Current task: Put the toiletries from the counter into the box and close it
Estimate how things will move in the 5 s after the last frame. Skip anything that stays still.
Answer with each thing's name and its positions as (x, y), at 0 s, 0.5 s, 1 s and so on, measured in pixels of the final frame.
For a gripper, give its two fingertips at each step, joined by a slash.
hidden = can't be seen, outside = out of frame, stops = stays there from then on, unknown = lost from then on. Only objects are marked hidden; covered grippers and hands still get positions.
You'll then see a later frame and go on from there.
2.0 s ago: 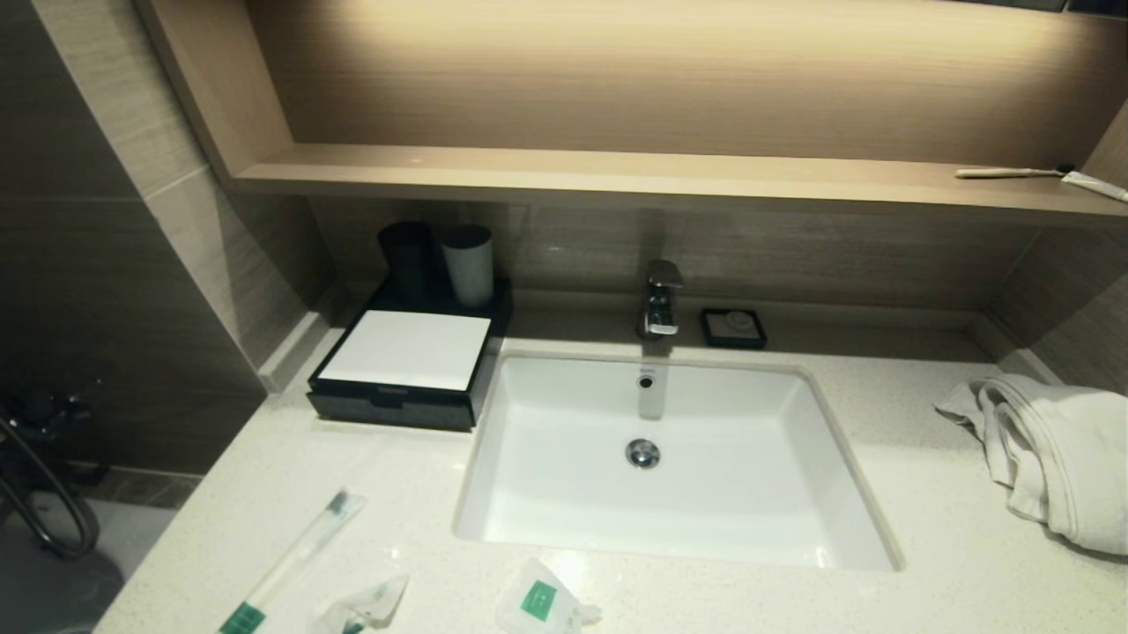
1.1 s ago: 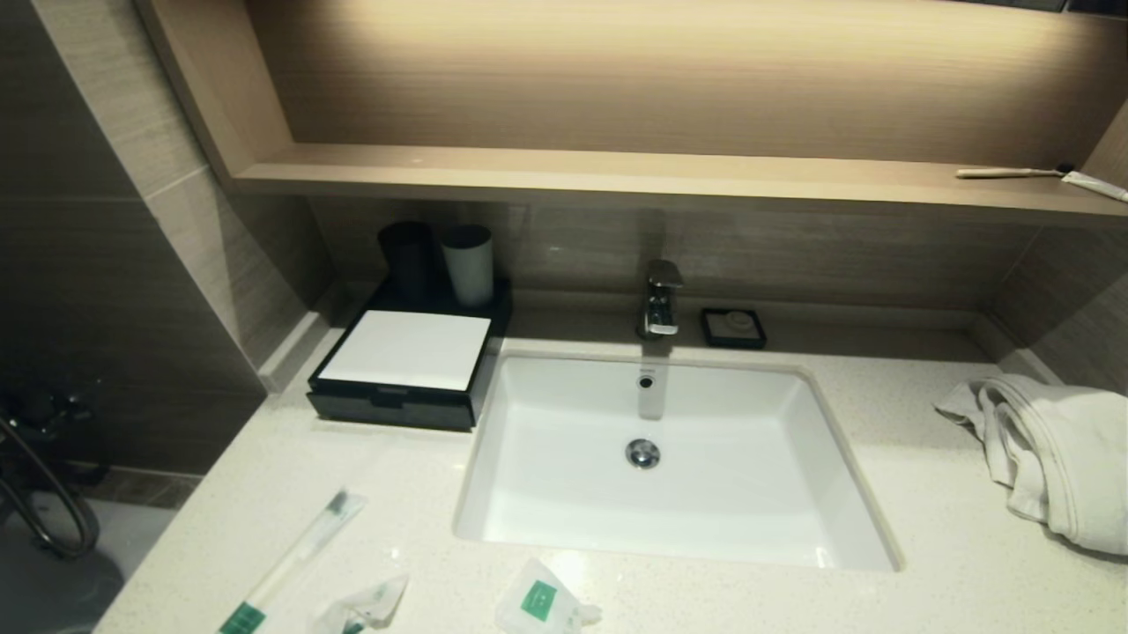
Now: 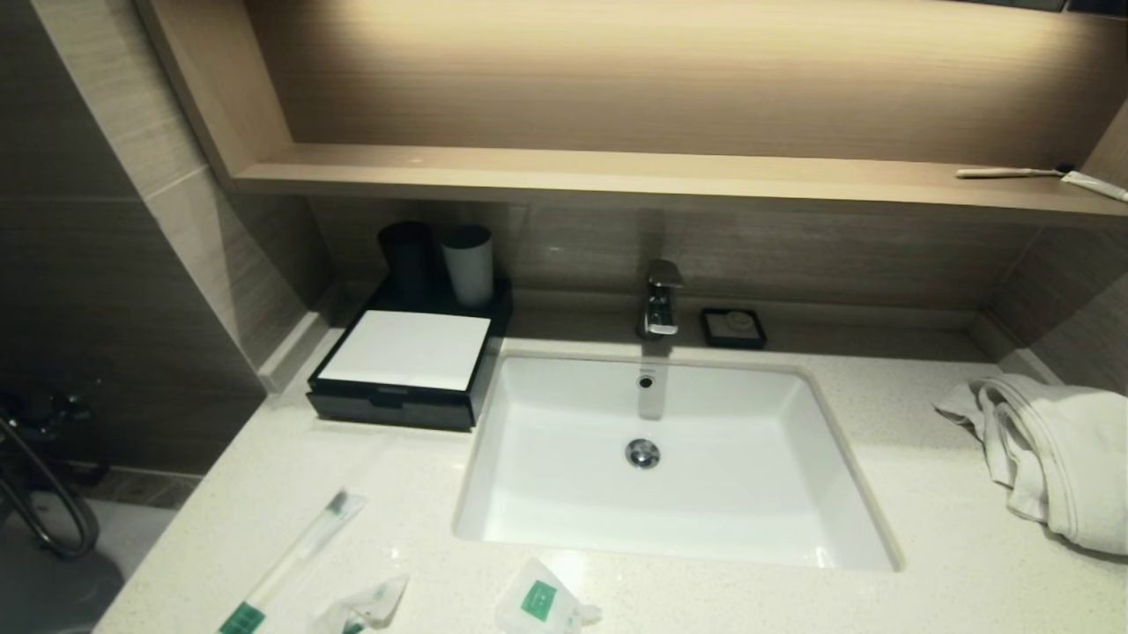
robot's left gripper: outside outside outside (18, 451)/(22, 451) (91, 401)/(95, 401) (149, 357)/(153, 357) (209, 364)/(212, 364) (289, 365)/(291, 365) (329, 385)/(331, 385) (356, 393)/(358, 393) (366, 404)/(368, 404)

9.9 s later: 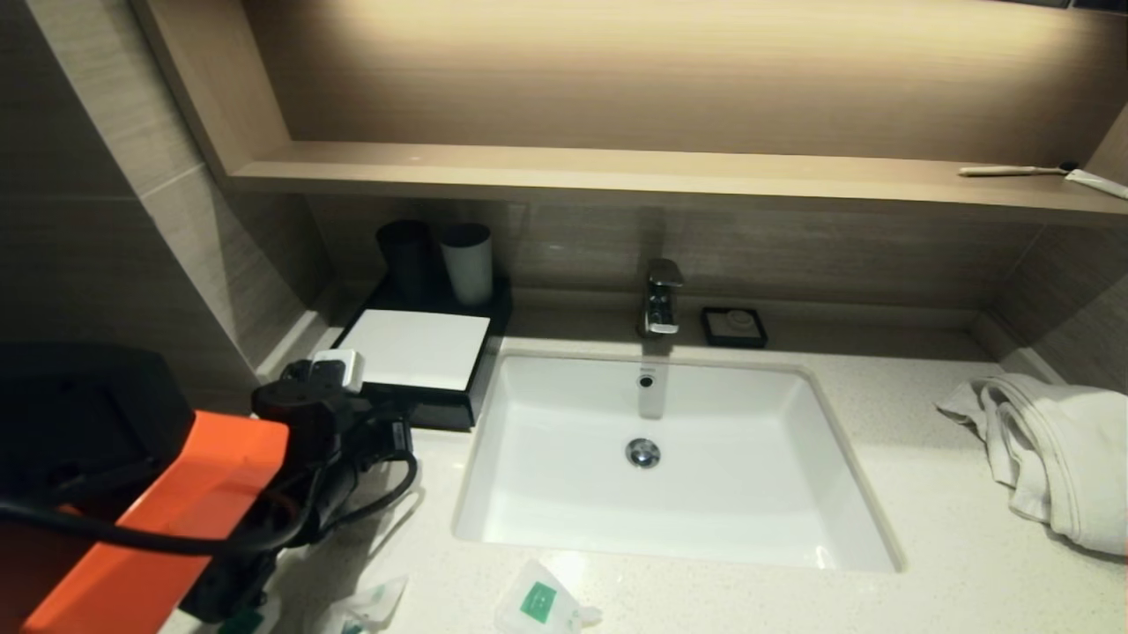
robot's left gripper: (385, 410)/(387, 410) (387, 408)/(389, 408) (388, 405)/(390, 405) (388, 406)/(390, 406) (389, 408)/(391, 408) (390, 411)/(391, 411) (388, 414)/(390, 414) (383, 421)/(385, 421) (374, 425)/(377, 425) (366, 433)/(368, 433) (367, 421)/(369, 421)

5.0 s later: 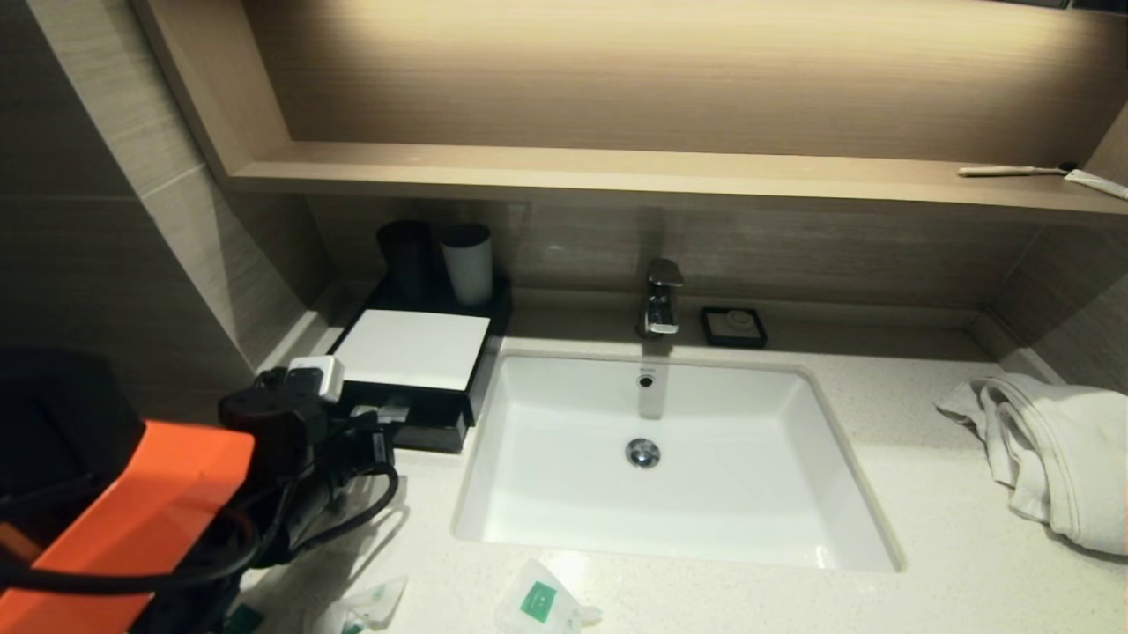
black toiletry box drawer: (395, 396) (395, 396) (395, 396) (395, 396) (395, 396) (393, 399) (391, 403) (386, 412) (380, 425) stops
robot's left gripper: (367, 421)/(369, 421) (375, 408)/(377, 408) (379, 407)/(381, 407) (380, 404)/(382, 404) (381, 410)/(383, 410) (380, 417)/(382, 417) (376, 422)/(378, 422) (365, 441)/(367, 442) (355, 452)/(357, 452) (347, 459)/(349, 459) (341, 465)/(344, 465)

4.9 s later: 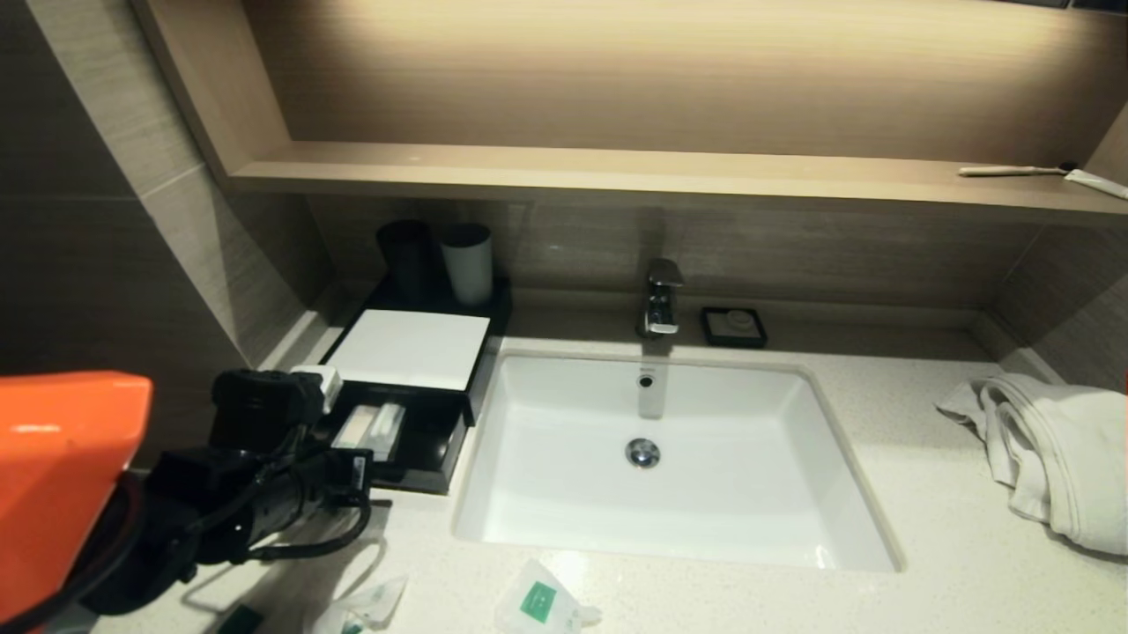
robot's left gripper: (343, 462)/(345, 463) (337, 469)/(339, 469) (315, 463)/(318, 463) (227, 510)/(230, 510) outside outside outside outside outside outside outside

